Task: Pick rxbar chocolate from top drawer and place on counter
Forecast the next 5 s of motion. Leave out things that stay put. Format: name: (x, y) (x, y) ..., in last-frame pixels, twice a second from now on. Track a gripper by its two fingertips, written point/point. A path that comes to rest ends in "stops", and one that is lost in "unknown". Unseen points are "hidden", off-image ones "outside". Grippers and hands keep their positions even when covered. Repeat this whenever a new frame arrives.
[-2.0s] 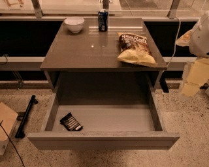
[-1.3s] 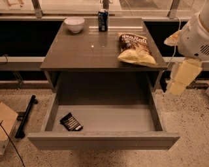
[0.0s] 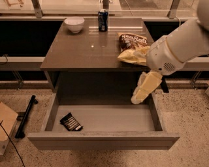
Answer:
robot gripper with yellow fingers: (134, 54)/(134, 102) (118, 59)/(120, 104) (105, 65)/(109, 106) (97, 69)/(103, 108) (93, 71)/(99, 109) (87, 75)/(94, 111) (81, 79)/(91, 113) (79, 81)/(90, 115) (72, 85)/(86, 118) (69, 89)/(84, 122) (67, 94)/(83, 126)

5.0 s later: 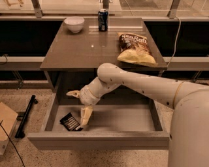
black rxbar chocolate bar: (71, 122) (71, 122) (71, 122) (71, 122) (71, 122) (71, 123) (70, 123) (71, 124) (72, 121) (73, 113) (74, 97)
robot gripper with yellow fingers: (67, 94)/(83, 126) (65, 98)/(82, 130) (64, 102)/(82, 133) (64, 106)/(83, 134) (64, 108)/(82, 134) (64, 111)/(80, 134) (64, 114)/(78, 133) (65, 117)/(76, 133) (65, 115)/(75, 130) (67, 106)/(76, 122) (69, 89)/(79, 107)

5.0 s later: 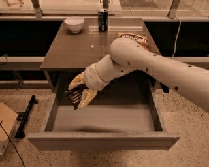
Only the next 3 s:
black rxbar chocolate bar: (74, 97) (79, 80) (84, 63) (90, 52) (91, 48) (91, 46) (92, 41)
robot gripper with yellow fingers: (69, 89)/(79, 107) (74, 70)/(79, 91) (81, 51)/(82, 73) (88, 41)/(86, 61) (90, 38)/(86, 55) (90, 37)/(86, 52) (89, 33)/(87, 47)

